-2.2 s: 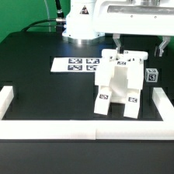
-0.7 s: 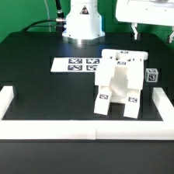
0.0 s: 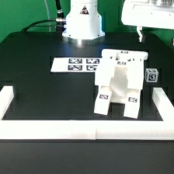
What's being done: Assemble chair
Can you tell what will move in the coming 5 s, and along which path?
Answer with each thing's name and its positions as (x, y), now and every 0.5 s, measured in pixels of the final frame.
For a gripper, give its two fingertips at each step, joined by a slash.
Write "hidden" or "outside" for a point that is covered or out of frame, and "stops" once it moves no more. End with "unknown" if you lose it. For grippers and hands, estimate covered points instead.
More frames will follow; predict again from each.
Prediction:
white chair assembly: (120, 81) (119, 82) (117, 83) (116, 84) (113, 85) (110, 87) stops
gripper: (145, 42)/(170, 45) (143, 51)/(166, 54) (140, 54)/(164, 57) (138, 56)/(163, 59) (137, 59)/(163, 62) (144, 55)/(169, 57) (146, 58)/(171, 59) (147, 65)/(171, 66) (144, 70)/(167, 71) (141, 74)/(164, 76) (145, 76)/(160, 77)

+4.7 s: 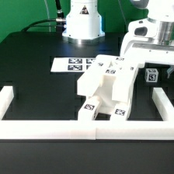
small tagged cube nut: (152, 75) (153, 75) (151, 61) (149, 46) (143, 44) (136, 45) (130, 51) (129, 55) (128, 58) (128, 60) (129, 60)
gripper: (141, 75)/(164, 78) (148, 76)/(157, 77) (149, 70)/(158, 71) (145, 46)/(156, 46) (139, 47)/(151, 48) (127, 48)/(140, 48) (123, 53)/(136, 53) (119, 58)/(133, 58) (120, 62)/(133, 62) (119, 62)/(133, 62) (121, 62)/(134, 62)

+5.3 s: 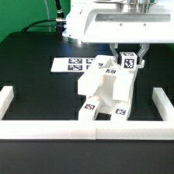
white chair assembly: (109, 88) (108, 88) (108, 88) (108, 88) (108, 88) (109, 88) (110, 88) (111, 88) (113, 88) (116, 89) (116, 89)
small tagged cube nut: (129, 61) (128, 63) (128, 63) (128, 63) (128, 63) (128, 63) (128, 63) (129, 63) (131, 63) (133, 63) (133, 63)
gripper: (121, 63)/(134, 63) (120, 65)/(133, 65) (120, 65)/(133, 65) (120, 65)/(133, 65) (120, 64)/(133, 65) (121, 64)/(134, 66) (123, 63)/(134, 66) (128, 63)/(135, 67) (133, 63)/(137, 67) (129, 61)/(140, 70) (124, 61)/(147, 69)

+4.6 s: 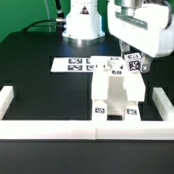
white chair assembly: (116, 89) (116, 89) (116, 89) (116, 89) (116, 89) (115, 89) (115, 89) (115, 89) (116, 88) (118, 88) (121, 89)
gripper: (127, 60)/(143, 69) (123, 61)/(148, 68) (120, 62)/(150, 67) (119, 64)/(150, 65) (123, 65)/(142, 64) (126, 65)/(139, 65) (127, 64)/(140, 66) (128, 64)/(140, 66) (130, 63)/(139, 67) (134, 63)/(139, 67) (138, 63)/(140, 68)

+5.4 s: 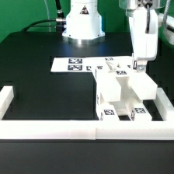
white chair assembly: (122, 89) (122, 89) (122, 89) (122, 89) (122, 89) (120, 89) (120, 89) (121, 89) (123, 89) (125, 88) (127, 88)
small tagged cube nut: (138, 63) (139, 63) (139, 63) (139, 63) (139, 63) (136, 63) (136, 63) (136, 63) (138, 63) (140, 63) (142, 63)
gripper: (139, 62)/(141, 69) (135, 61)/(146, 71) (128, 61)/(150, 70) (124, 62)/(153, 68) (121, 64)/(152, 66) (129, 65)/(142, 65) (130, 64)/(142, 66) (131, 64)/(142, 67) (134, 63)/(142, 67) (137, 63)/(142, 68) (143, 63)/(144, 68)

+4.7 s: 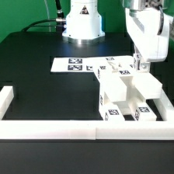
white chair assembly: (125, 88) (128, 88) (130, 88) (130, 88) (130, 88) (130, 88) (128, 88) (127, 88) (127, 88) (128, 88) (130, 87)
small tagged cube nut: (141, 63) (144, 63) (146, 63) (146, 63) (146, 63) (146, 63) (143, 62) (142, 61) (142, 61) (143, 61) (145, 61)
gripper: (140, 63)/(143, 68) (144, 63)/(145, 68) (147, 62)/(146, 69) (142, 57)/(152, 70) (135, 58)/(156, 69) (128, 60)/(157, 67) (133, 62)/(152, 65) (136, 62)/(149, 65) (137, 61)/(148, 66) (139, 61)/(147, 66) (143, 61)/(148, 67)

